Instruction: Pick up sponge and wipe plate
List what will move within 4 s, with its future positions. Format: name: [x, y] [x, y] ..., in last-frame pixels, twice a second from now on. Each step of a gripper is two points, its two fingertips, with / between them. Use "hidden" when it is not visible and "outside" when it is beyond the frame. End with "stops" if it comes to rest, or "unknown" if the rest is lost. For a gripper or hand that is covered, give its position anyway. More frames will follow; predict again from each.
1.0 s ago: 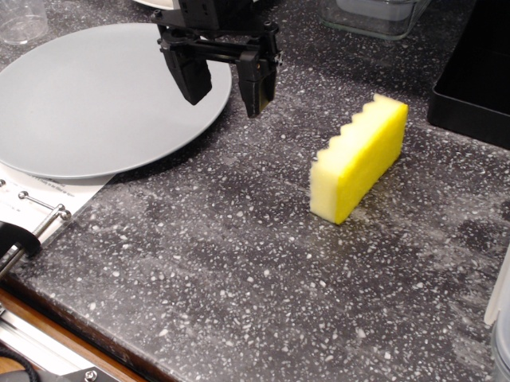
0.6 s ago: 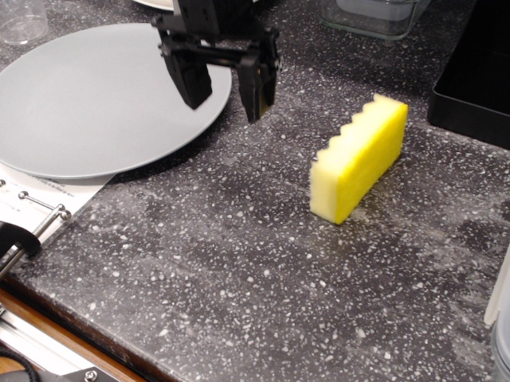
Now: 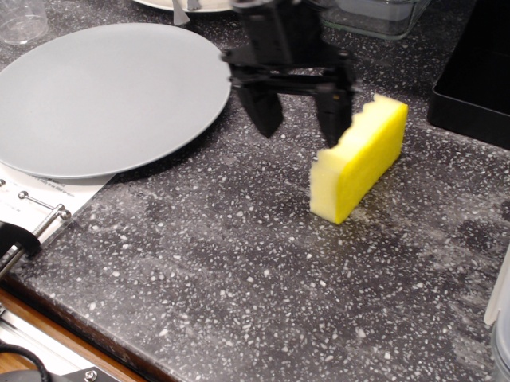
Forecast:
yellow sponge: [359, 158] [357, 154] [355, 148] [351, 135] [346, 110] [251, 75] [180, 68] [162, 91] [94, 53]
black robot gripper: [272, 134]/[332, 145] [306, 136]/[370, 152] [318, 135]/[381, 157] [318, 126]/[357, 139] [320, 103]/[339, 109] [227, 64]/[246, 69] [156, 54]/[173, 60] [130, 83]/[146, 90] [69, 45]/[84, 50]

